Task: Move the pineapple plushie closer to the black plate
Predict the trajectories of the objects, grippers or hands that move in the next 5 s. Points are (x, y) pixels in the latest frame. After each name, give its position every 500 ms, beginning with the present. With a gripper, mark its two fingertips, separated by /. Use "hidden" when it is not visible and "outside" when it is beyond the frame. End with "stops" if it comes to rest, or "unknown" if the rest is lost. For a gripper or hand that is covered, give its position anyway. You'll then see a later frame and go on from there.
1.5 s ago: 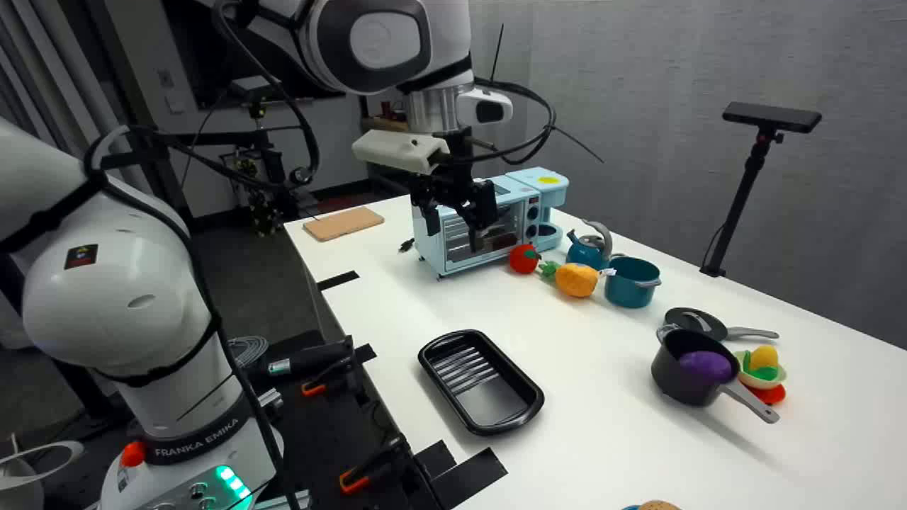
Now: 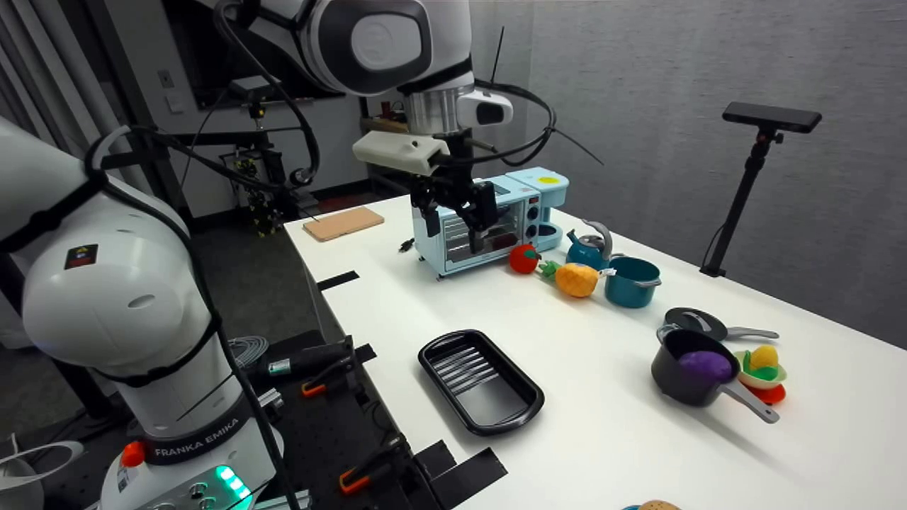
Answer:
gripper: (478, 250)/(437, 235) (481, 252)/(441, 237) (495, 247)/(455, 235) (521, 244)/(482, 233) (544, 243)/(507, 233) (568, 240)/(535, 229) (583, 244)/(552, 235) (584, 263)/(553, 254) (586, 270)/(557, 262) (591, 277)/(563, 270) (588, 276)/(577, 273)

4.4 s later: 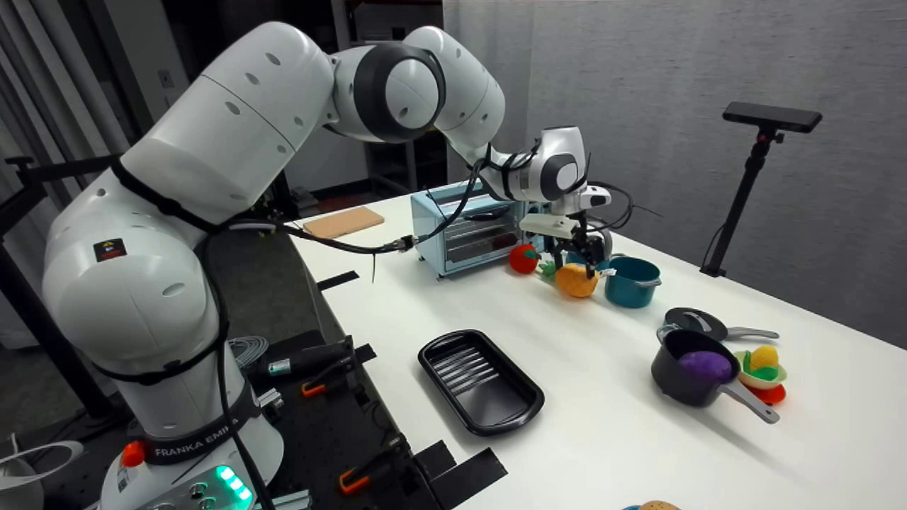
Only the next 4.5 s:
orange pineapple plushie: (572, 279) (576, 280) (584, 275) (588, 258) (581, 237) (581, 234) (580, 245) (558, 250) (534, 249) (521, 252)
gripper: (591, 276)/(561, 268) (588, 277)/(574, 273) (592, 273)/(588, 272) (592, 255)/(588, 254) (585, 233)/(581, 232) (580, 228)/(578, 226) (574, 237)/(575, 235) (553, 245)/(554, 243) (530, 243)/(532, 241) (515, 248)/(520, 241)

